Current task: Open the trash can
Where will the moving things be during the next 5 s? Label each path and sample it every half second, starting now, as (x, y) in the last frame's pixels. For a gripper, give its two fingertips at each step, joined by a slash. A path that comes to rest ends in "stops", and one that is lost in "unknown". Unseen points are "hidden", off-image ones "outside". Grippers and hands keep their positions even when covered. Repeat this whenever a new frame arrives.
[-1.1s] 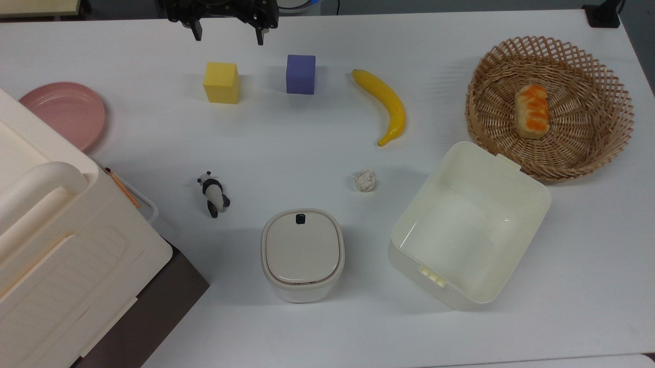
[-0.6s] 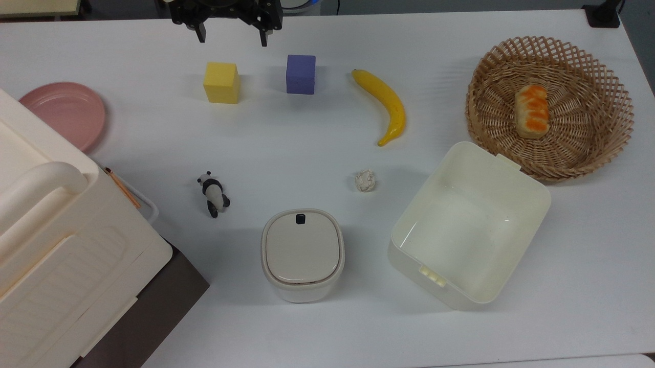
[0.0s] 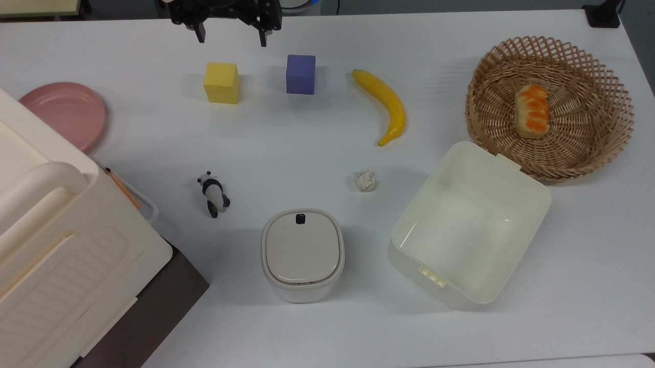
white trash can lid: (302, 247) (302, 247) (302, 247) (302, 247) (302, 247) (302, 247) (302, 247) (302, 247) (302, 248) (302, 248) (303, 264)
gripper: (208, 43)/(263, 46) (208, 44)/(263, 46) (212, 53)/(267, 52) (216, 56)/(271, 54) (238, 72)/(291, 68) (252, 99)/(285, 96) (285, 160)/(286, 160) (304, 225)/(305, 225) (305, 234)/(306, 234) (297, 212)/(300, 212) (266, 81)/(301, 82)

